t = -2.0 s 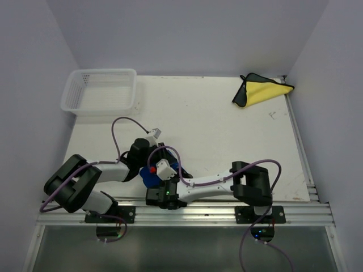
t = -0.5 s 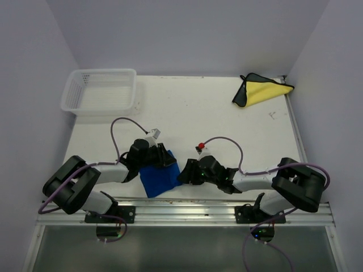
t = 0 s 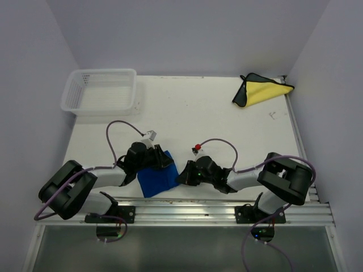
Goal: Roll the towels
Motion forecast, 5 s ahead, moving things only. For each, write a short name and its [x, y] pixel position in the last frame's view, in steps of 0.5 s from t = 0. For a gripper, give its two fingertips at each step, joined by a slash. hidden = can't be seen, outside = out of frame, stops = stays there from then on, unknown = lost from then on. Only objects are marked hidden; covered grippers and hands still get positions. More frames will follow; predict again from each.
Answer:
robot's left gripper: [170, 161]/[173, 161] [168, 158]/[173, 158] [165, 153]/[170, 153] [165, 153]/[169, 153] [165, 155]/[170, 155] [166, 152]/[171, 152] [166, 162]/[170, 163] [166, 166]/[170, 167] [167, 164]/[171, 164] [167, 164]/[171, 164] [164, 165]/[168, 166]
robot's right gripper: [176, 180]/[176, 180] [176, 177]/[176, 177] [173, 181]/[173, 181] [169, 180]/[169, 180] [180, 176]/[180, 176] [176, 177]/[176, 177] [173, 181]/[173, 181] [176, 182]/[176, 181] [180, 180]/[188, 175] [185, 179]/[194, 175] [174, 175]/[183, 173]

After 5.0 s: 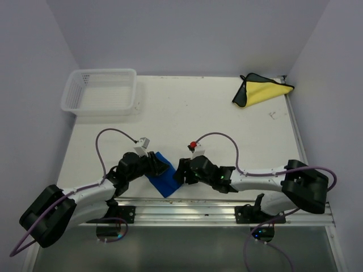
robot's left gripper: [164, 165]/[168, 166] [162, 167]/[166, 167] [158, 167]/[163, 166] [153, 159]/[160, 157] [156, 155]/[163, 153] [161, 155]/[167, 154] [163, 161]/[168, 160] [160, 167]/[164, 165] stops
robot's right gripper: [173, 176]/[183, 175] [167, 182]/[175, 180] [166, 183]/[166, 182] [171, 179]/[172, 178] [171, 178]/[172, 178] [169, 180]/[170, 179] [171, 180]/[172, 179] [171, 182]/[174, 180] [167, 184]/[177, 177] [164, 175]/[176, 167] [162, 180]/[173, 172]

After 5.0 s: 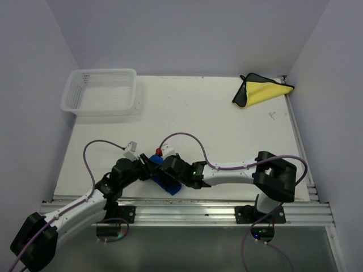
blue towel: [165, 175] [164, 175] [164, 176] [166, 178] [158, 159] [145, 126] [153, 135] [164, 142] [167, 141] [168, 141] [170, 141]
robot's left gripper: [158, 168]/[163, 166] [156, 168]/[162, 166] [155, 165]/[161, 163] [147, 145]/[155, 142] [125, 121]/[135, 117] [117, 120]/[127, 116] [119, 121]/[130, 117] [135, 130]/[144, 127] [143, 135]/[151, 132] [155, 138]/[163, 136] [160, 138]/[172, 135]
robot's right gripper: [162, 180]/[173, 172] [160, 181]/[171, 174] [162, 182]/[169, 177] [166, 184]/[173, 180] [160, 172]/[166, 168] [143, 127]/[149, 124] [147, 134]/[153, 132] [165, 146]/[170, 146] [164, 144]/[173, 143] [163, 141]/[177, 138] [178, 144]/[194, 141]

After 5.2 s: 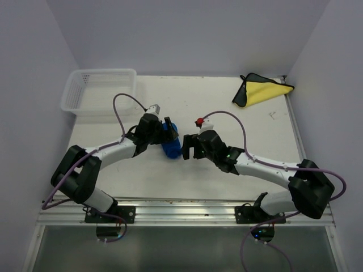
blue towel: [171, 141] [172, 142] [172, 146] [159, 125] [122, 62] [108, 91] [111, 93] [114, 93] stops
robot's left gripper: [164, 137]/[177, 135] [167, 145]/[182, 144] [172, 147]/[178, 147] [160, 138]/[166, 139] [126, 65]/[132, 64] [105, 95]/[110, 93] [114, 99]/[120, 96] [112, 100]/[127, 93] [111, 98]/[126, 91] [103, 75]/[121, 68] [139, 109]/[157, 109]
robot's right gripper: [182, 150]/[198, 146] [189, 150]/[206, 147] [195, 152]/[213, 149] [197, 153]/[214, 149] [196, 150]/[214, 146] [198, 151]/[216, 147] [199, 150]/[217, 147] [199, 149]/[217, 146] [200, 148]/[218, 145] [204, 136]/[221, 137] [229, 98]/[236, 101]

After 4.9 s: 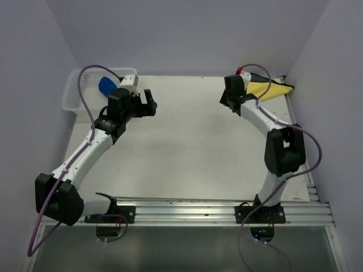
yellow and dark grey towel: [259, 90] [259, 90] [249, 102] [232, 119] [209, 138] [208, 139] [208, 139] [208, 139] [209, 140] [210, 141] [211, 142]
robot's left gripper: [137, 105]/[156, 104] [151, 114]/[169, 117] [154, 117]/[172, 120] [152, 117]/[170, 119] [150, 138]/[166, 138] [156, 148]/[170, 148] [156, 153]/[170, 153] [158, 157]/[172, 157] [161, 155]/[174, 155] [170, 154]/[180, 154] [180, 163]/[189, 163]
robot's right gripper: [226, 100]/[233, 103] [240, 103]/[250, 109] [243, 111]/[243, 111] [192, 154]/[193, 154] [192, 145]/[199, 147] [192, 126]/[199, 126] [190, 122]/[195, 121] [192, 123]/[197, 122] [192, 123]/[197, 122] [193, 125]/[196, 124] [194, 126]/[197, 126]

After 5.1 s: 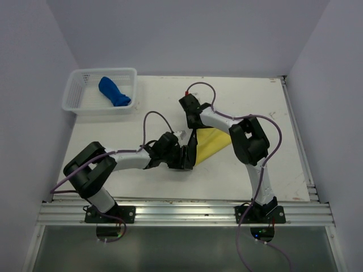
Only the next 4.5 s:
yellow and dark grey towel: [212, 142] [213, 143] [214, 143] [214, 144] [211, 145] [209, 146] [207, 145] [195, 134] [184, 141] [185, 148]
robot's left gripper: [185, 167]/[192, 168] [184, 168]/[192, 168] [188, 167]/[194, 165] [188, 166]/[188, 166] [177, 164]/[177, 164] [175, 165]/[175, 165] [175, 165]/[175, 165] [161, 144]/[161, 144] [148, 162]/[148, 162] [150, 165]/[150, 165]
robot's right gripper: [194, 126]/[196, 126] [195, 128]/[198, 128] [195, 129]/[197, 129] [197, 130]/[199, 130] [192, 125]/[197, 125] [188, 129]/[193, 127] [191, 128]/[191, 128] [182, 106]/[182, 106] [205, 141]/[205, 141] [221, 169]/[221, 169]

